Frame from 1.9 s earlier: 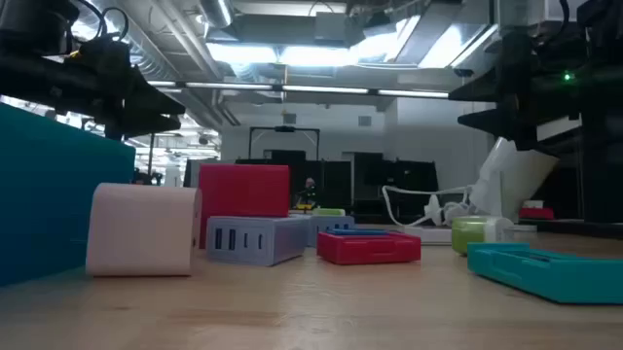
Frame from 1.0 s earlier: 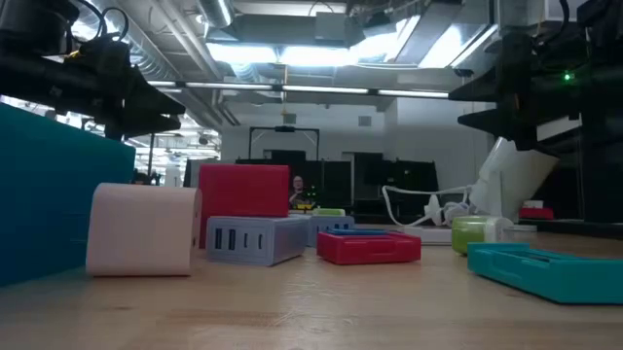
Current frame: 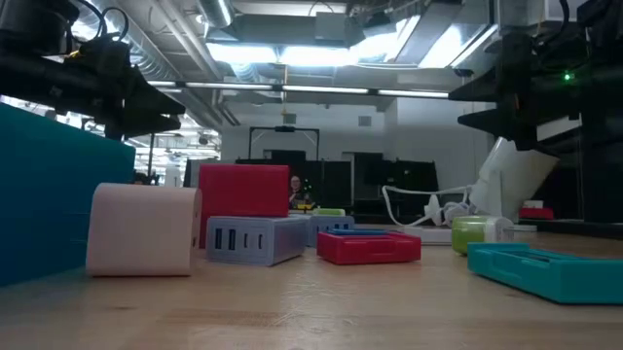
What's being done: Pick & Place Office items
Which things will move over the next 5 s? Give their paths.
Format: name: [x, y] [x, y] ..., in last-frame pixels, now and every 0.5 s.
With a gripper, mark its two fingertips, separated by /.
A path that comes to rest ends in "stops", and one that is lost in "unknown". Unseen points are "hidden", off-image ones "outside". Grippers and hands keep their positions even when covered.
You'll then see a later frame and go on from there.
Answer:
robot's left gripper: [183, 128]/[187, 114] [183, 128]/[187, 114] [183, 123]/[189, 106] [184, 117]/[190, 98] [181, 118]/[189, 98] [177, 114]/[185, 93] [189, 113]/[194, 87] [193, 106]/[205, 84] [239, 135]/[260, 122] [212, 164]/[248, 155] [209, 196]/[251, 190]
robot's right gripper: [447, 106]/[457, 128] [448, 104]/[457, 130] [449, 69]/[449, 106] [448, 55]/[451, 91] [453, 60]/[458, 95] [454, 46]/[455, 82] [457, 38]/[457, 75] [458, 38]/[456, 75] [456, 36]/[455, 72] [449, 24]/[442, 64] [445, 24]/[436, 64]

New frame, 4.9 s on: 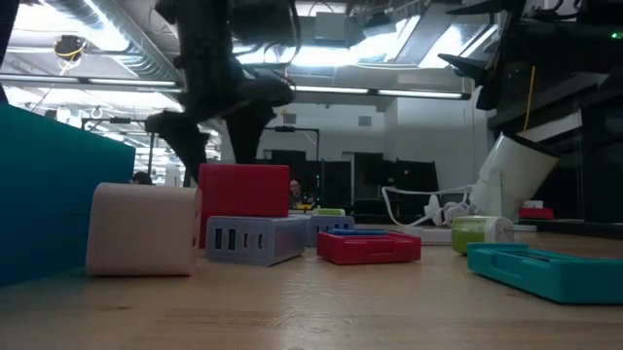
robot's left gripper: [207, 190]/[248, 183] [194, 222]/[236, 222] [203, 234]/[217, 234] [270, 116]/[280, 107] outside outside outside outside [140, 97]/[133, 57] [216, 144]/[187, 117] [214, 202]/[161, 187]

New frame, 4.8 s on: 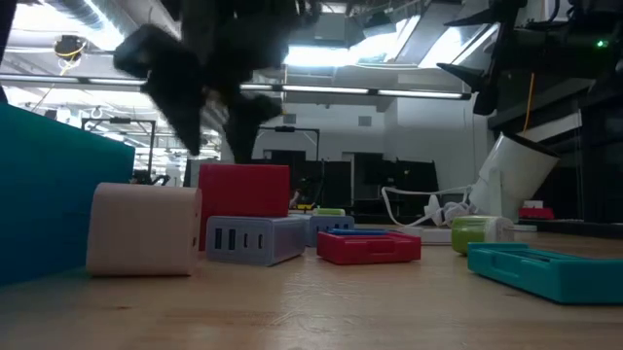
small red charger: [216, 231] [216, 231] [216, 231] [213, 230] [204, 196] [217, 90] hidden hidden hidden hidden hidden
robot's left gripper: [243, 173]/[196, 159] [231, 198]/[175, 186] [223, 228]/[166, 221] [222, 249]/[180, 247] [203, 211]/[172, 202] [194, 86]/[182, 60] outside outside outside outside [184, 110]/[175, 77]
robot's right gripper: [443, 35]/[436, 72] [443, 35]/[436, 73] [442, 37]/[436, 74] [442, 37]/[435, 74] [442, 37]/[435, 74] [442, 35]/[436, 73] [442, 34]/[435, 71] [442, 34]/[435, 71] [443, 32]/[435, 69] [449, 21]/[439, 59] [449, 21]/[439, 59]

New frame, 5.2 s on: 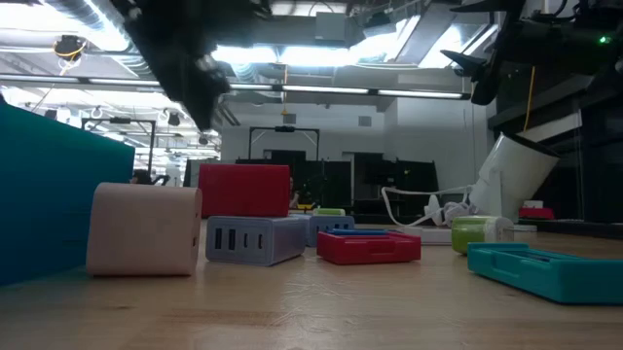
green charger: [329, 219] [329, 219] [329, 219] [329, 219] [298, 113] [267, 8] hidden hidden hidden hidden hidden
robot's left gripper: [206, 133]/[180, 104] [293, 163]/[290, 152] [331, 196]/[343, 193] [322, 231]/[333, 232] [345, 153]/[350, 145] outside outside outside outside [134, 90]/[103, 44] [190, 166]/[176, 145]

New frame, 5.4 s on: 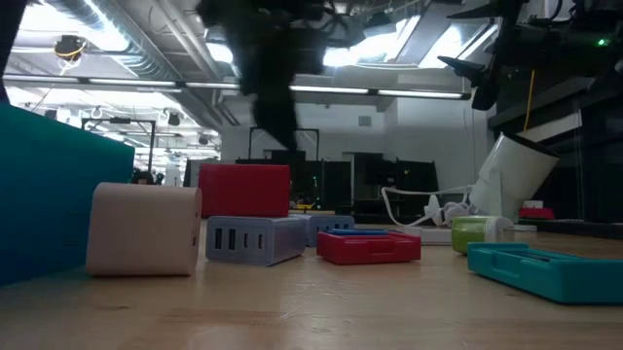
blue-grey multiport USB charger: [324, 230] [324, 230] [324, 230] [324, 230] [324, 230] [325, 230] [332, 230] [330, 219] [302, 148] [227, 56] hidden
robot's left gripper: [297, 153]/[298, 133] [409, 165]/[424, 150] [469, 144]/[465, 126] [374, 199]/[349, 194] [354, 203]/[315, 194] [326, 235]/[282, 228] [331, 237]/[302, 234] [330, 234]/[303, 232] [316, 159]/[301, 151] [203, 63]/[179, 24] [39, 55]/outside

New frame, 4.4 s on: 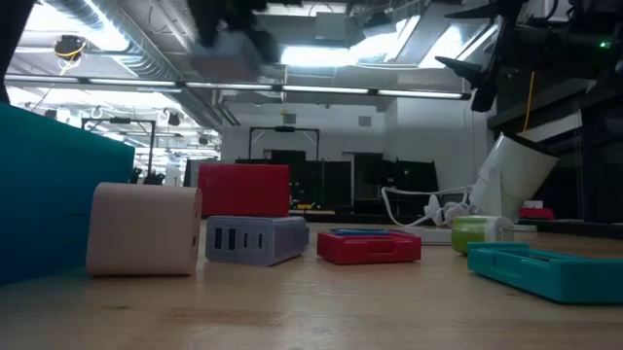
pink wall charger: [143, 229] [144, 229] [145, 229] [146, 229] [146, 229] [146, 229] [146, 229] [146, 229] [151, 228] [157, 227] [192, 224]
robot's left gripper: [230, 78]/[209, 47] [54, 36]/outside outside [1, 167]/outside [182, 43]/outside [252, 139]/[268, 97] [195, 140]/[181, 96] [184, 175]/[168, 147] [156, 209]/[125, 194] [155, 220]/[146, 219] [181, 225]/[180, 226]
robot's right gripper: [443, 27]/[434, 66] [446, 17]/[433, 58] [444, 21]/[432, 62] [445, 18]/[432, 60] [446, 17]/[432, 60] [454, 5]/[436, 50] outside/[439, 47] [459, 0]/[439, 47] stops

